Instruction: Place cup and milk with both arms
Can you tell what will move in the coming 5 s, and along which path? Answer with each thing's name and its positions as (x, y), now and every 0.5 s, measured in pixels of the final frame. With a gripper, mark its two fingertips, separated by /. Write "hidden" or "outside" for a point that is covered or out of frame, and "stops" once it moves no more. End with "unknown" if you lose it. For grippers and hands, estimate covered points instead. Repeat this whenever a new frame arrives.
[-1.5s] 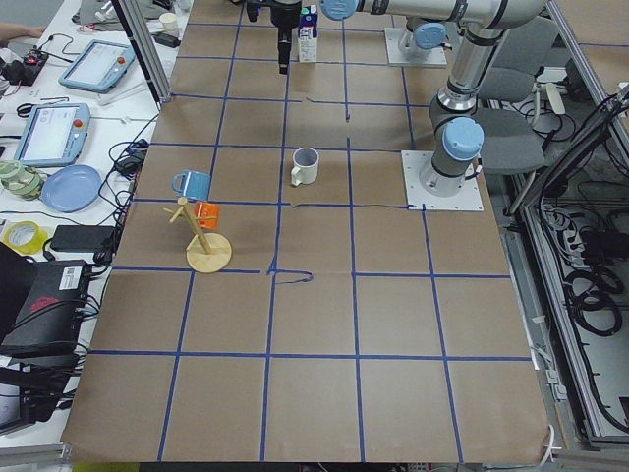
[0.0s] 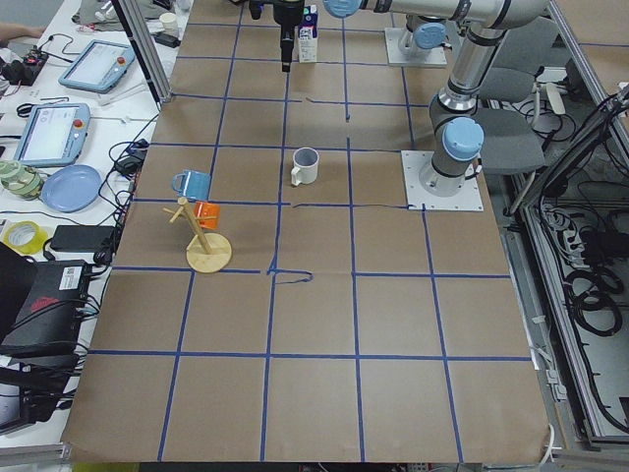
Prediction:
white mug: (305, 166) (305, 166) (305, 166) (305, 166) (305, 166) (305, 166) (305, 167) (305, 167) (291, 146) (273, 118) (254, 89)
right gripper: (286, 72)/(287, 66) (286, 72)/(287, 66) (286, 72)/(287, 66) (288, 81)/(289, 75) (297, 127)/(298, 120) (305, 162)/(305, 156) (306, 167)/(306, 161) (307, 172)/(307, 166) (294, 152)/(294, 146) (276, 123)/(276, 118) (257, 94)/(258, 89)

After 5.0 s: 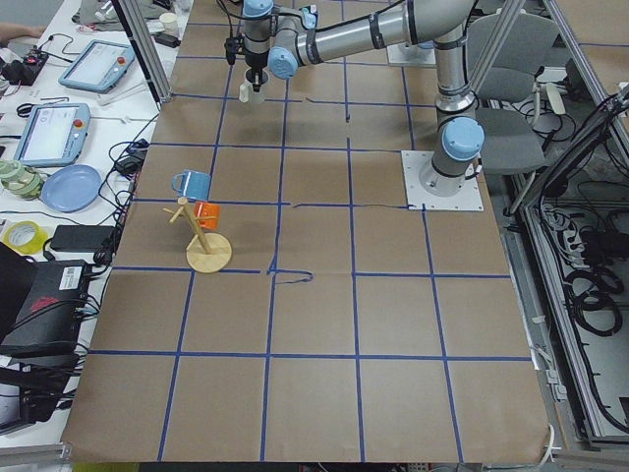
blue and white milk carton: (308, 34) (308, 34) (308, 34) (308, 34) (308, 34) (308, 34) (308, 34) (291, 30) (273, 28) (257, 44) (260, 55)
right gripper: (255, 91)/(257, 87) (255, 93)/(256, 87) (254, 95)/(255, 88) (253, 96)/(254, 89) (261, 91)/(262, 84) (270, 85)/(271, 78) (280, 79)/(281, 73) stops
left gripper: outside outside outside outside outside outside (308, 21)/(308, 15) (291, 16)/(291, 10) (272, 13)/(272, 7) (256, 28)/(257, 22) (258, 41)/(259, 33)

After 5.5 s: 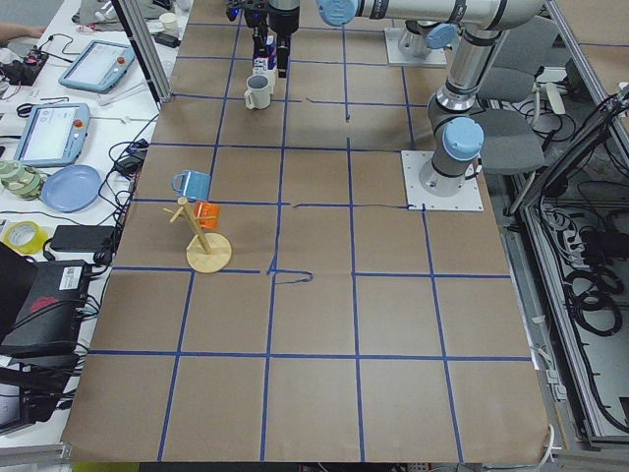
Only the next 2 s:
left gripper: (260, 53)/(261, 43) (261, 36)/(262, 26) (262, 16)/(263, 8) outside outside

